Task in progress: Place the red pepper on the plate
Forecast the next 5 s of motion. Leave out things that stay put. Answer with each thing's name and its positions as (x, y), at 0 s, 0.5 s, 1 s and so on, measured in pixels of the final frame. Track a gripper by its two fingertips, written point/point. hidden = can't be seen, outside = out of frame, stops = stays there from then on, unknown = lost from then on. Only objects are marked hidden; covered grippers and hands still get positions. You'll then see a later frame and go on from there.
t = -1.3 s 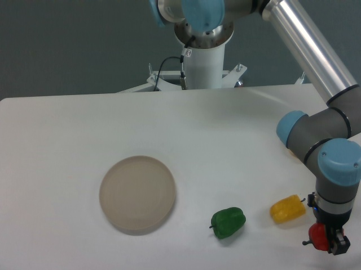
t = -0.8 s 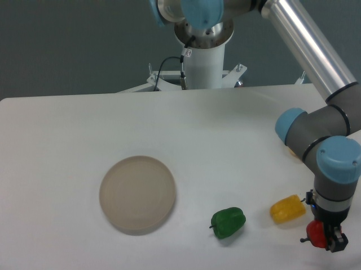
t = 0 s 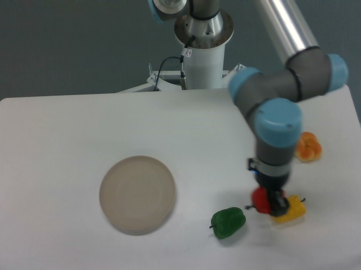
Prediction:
red pepper: (265, 200) (204, 179) (169, 178) (146, 181) (142, 188) (140, 192) (139, 193) (139, 193) (140, 192) (142, 192) (143, 195)
gripper: (271, 206)/(265, 193) (206, 185)/(199, 173) (165, 174)/(157, 164) (152, 188)/(143, 179) (148, 197)/(140, 187) (144, 197)/(136, 187) (143, 198)/(136, 188) (144, 199)/(137, 188) (145, 199)/(137, 187) (149, 201)/(138, 184) (151, 201)/(137, 182)

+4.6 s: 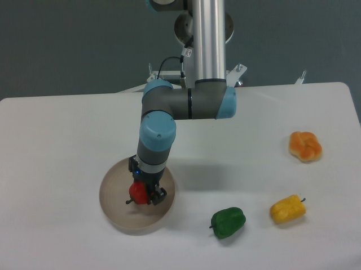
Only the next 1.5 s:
gripper: (151, 201)/(138, 183) (151, 201)/(137, 182) (156, 201)/(138, 178) (191, 187)/(172, 164)

